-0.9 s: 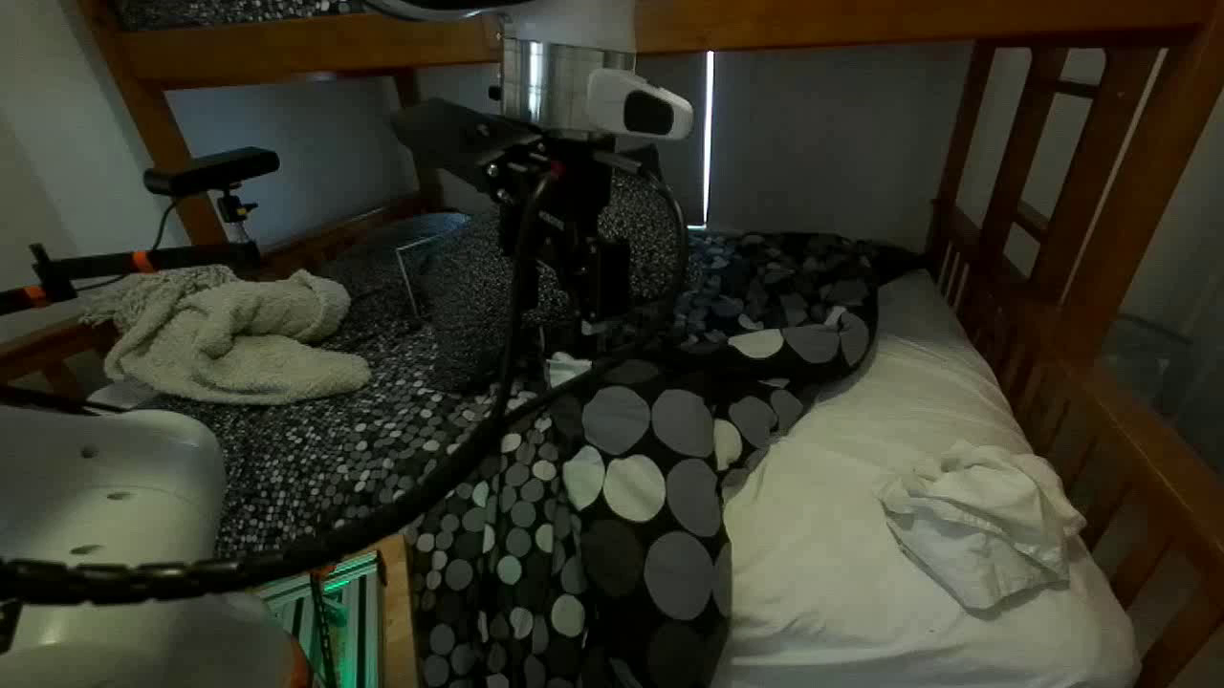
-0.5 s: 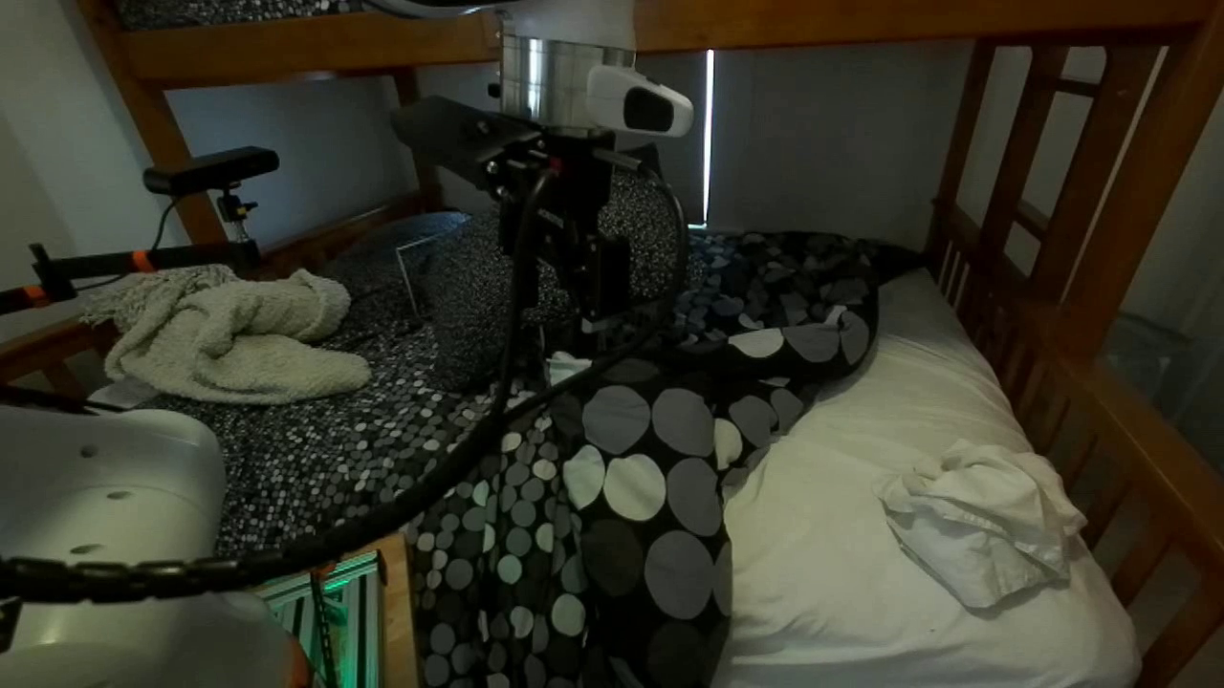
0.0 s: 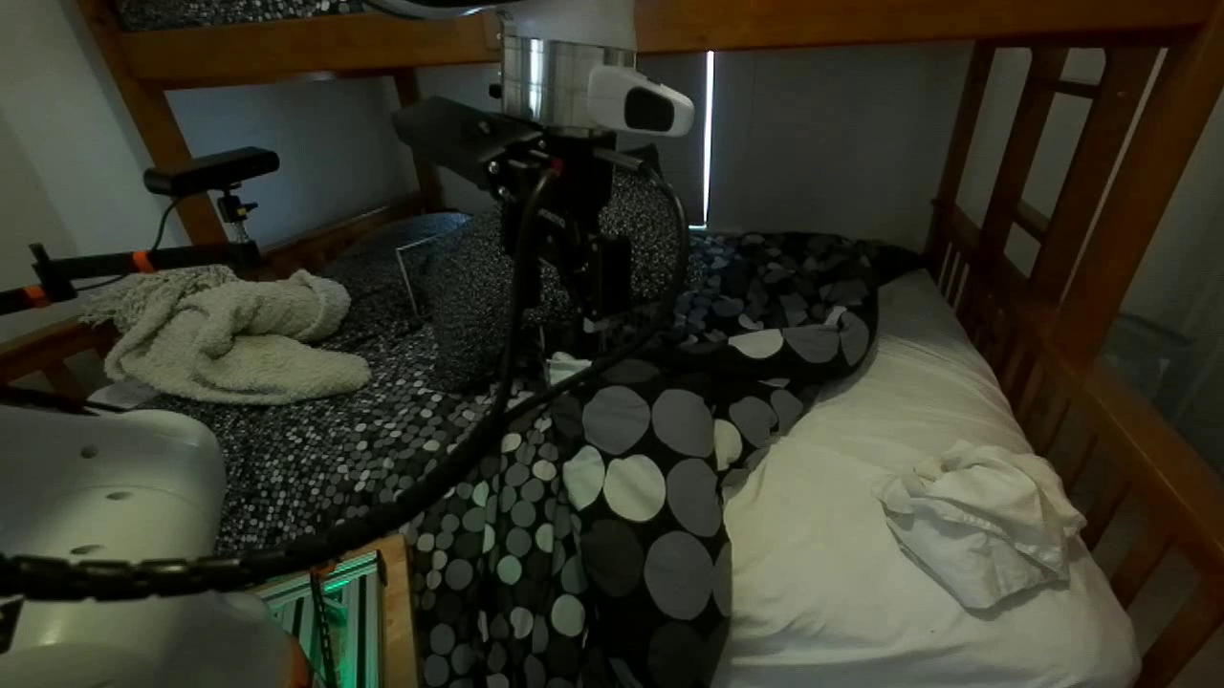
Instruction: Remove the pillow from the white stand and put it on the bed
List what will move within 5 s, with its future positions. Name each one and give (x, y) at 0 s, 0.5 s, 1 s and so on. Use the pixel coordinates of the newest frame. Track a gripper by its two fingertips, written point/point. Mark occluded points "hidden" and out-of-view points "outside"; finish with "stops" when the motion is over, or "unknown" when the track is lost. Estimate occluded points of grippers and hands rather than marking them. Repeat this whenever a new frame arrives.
gripper: (587, 354)/(533, 312) (686, 339)/(627, 324) (675, 332)/(619, 323) (682, 322)/(627, 314) (656, 238)/(610, 242) (624, 210)/(580, 218) (598, 202)/(555, 210) (544, 219)/(502, 227) (559, 235)/(520, 249) (560, 239)/(531, 249) (547, 248)/(540, 250)

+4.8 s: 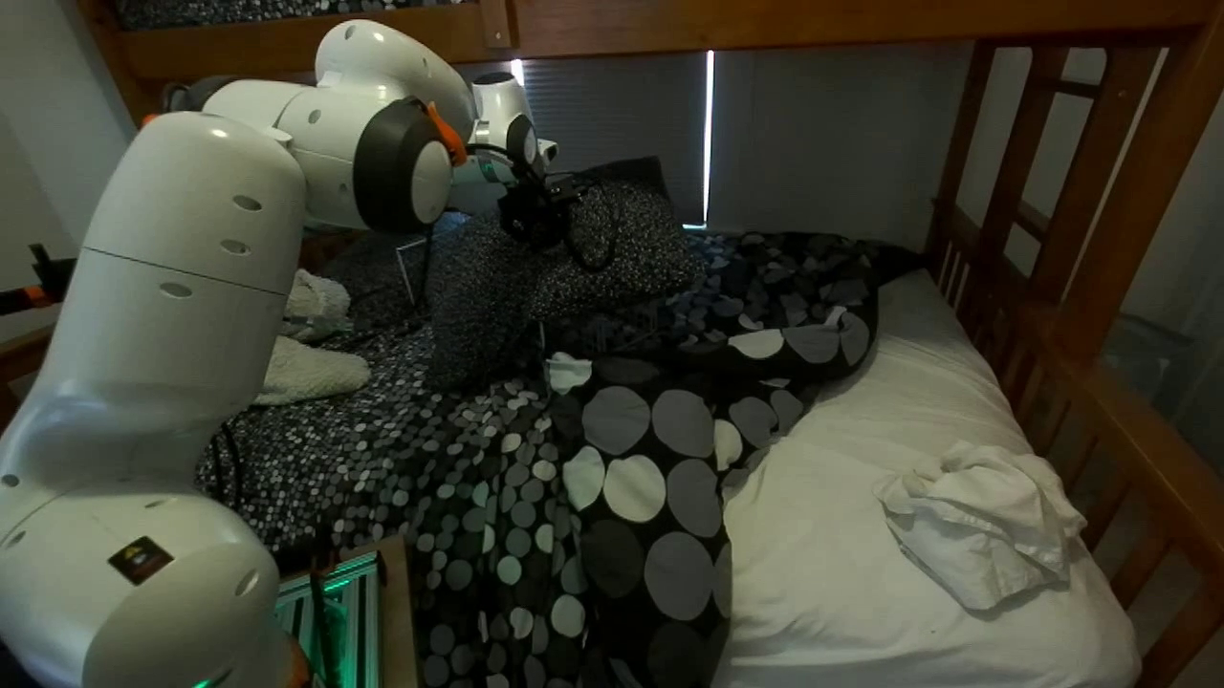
black speckled pillow: (551, 266) (546, 262) (541, 258) (540, 255) (555, 262) (599, 277) (642, 303) (687, 351) (658, 401) (629, 450) (604, 493)
gripper: (554, 245)/(538, 250) (543, 247)/(540, 248) (538, 206)/(536, 207) (541, 186)/(539, 187) (571, 188)/(569, 190) (600, 162)/(598, 164) (603, 167)/(602, 169) (649, 157)/(649, 159) (663, 158)/(662, 160) (770, 130)/(771, 133) (907, 54)/(911, 73)

